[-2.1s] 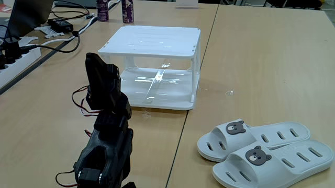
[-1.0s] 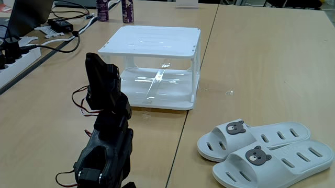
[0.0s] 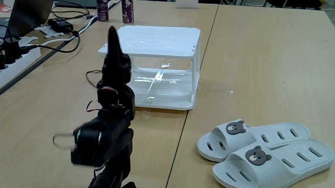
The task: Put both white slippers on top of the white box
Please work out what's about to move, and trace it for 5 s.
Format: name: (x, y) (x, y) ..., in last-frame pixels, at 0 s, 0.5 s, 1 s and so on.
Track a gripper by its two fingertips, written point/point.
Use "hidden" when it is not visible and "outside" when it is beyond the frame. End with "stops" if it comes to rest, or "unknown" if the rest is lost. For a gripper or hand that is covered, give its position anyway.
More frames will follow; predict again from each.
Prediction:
white slipper with bear: (253, 139) (253, 139) (253, 139) (253, 139) (253, 139) (254, 139) (258, 135) (273, 101) (280, 39) (213, 7) (122, 3)
gripper: (113, 27)/(113, 27) (167, 77)/(167, 77) (199, 118)/(199, 118) (225, 131)/(223, 137) (233, 121)/(231, 128) (248, 118)/(246, 126) (250, 122)/(250, 123) (275, 81)/(275, 82) (286, 14)/(286, 14) outside outside

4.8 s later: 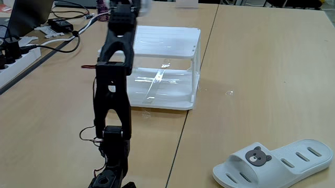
white slipper with bear: (131, 3) (108, 3) (124, 18) (132, 29) (131, 33) stops
gripper: outside outside outside (136, 12)/(136, 12) (131, 14)/(129, 25) (128, 20)/(127, 32) (127, 15)/(125, 27) (121, 12)/(119, 26) (124, 32)/(124, 32) (159, 94)/(159, 94) (220, 144)/(220, 144)

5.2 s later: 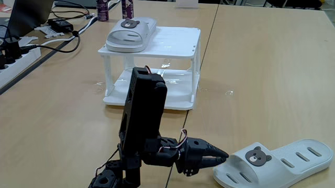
white slipper with bear: (272, 165) (272, 165) (272, 165) (273, 165) (276, 150) (281, 106) (270, 38) (243, 11) (218, 16) (193, 20) (172, 25)
gripper: (227, 157)/(227, 157) (242, 155)/(238, 163) (261, 156)/(257, 164) (272, 151)/(271, 154) (276, 139)/(276, 139) (286, 82)/(286, 82) (271, 4)/(271, 4) outside outside (160, 6)/(160, 6) (167, 4)/(167, 4)

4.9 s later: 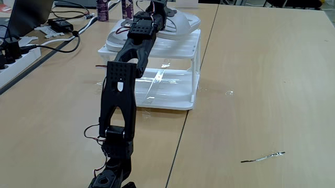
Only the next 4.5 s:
white slipper with bear: (173, 24) (168, 28) (167, 29) (166, 32) (166, 35) stops
gripper: (166, 4)/(166, 4) (161, 9)/(161, 9) (160, 8)/(159, 8) (160, 8)/(158, 17) (159, 19)/(157, 32) (156, 19)/(153, 33) (149, 19)/(146, 34) (142, 4)/(142, 4) (107, 6)/(107, 6) (92, 51)/(92, 51)

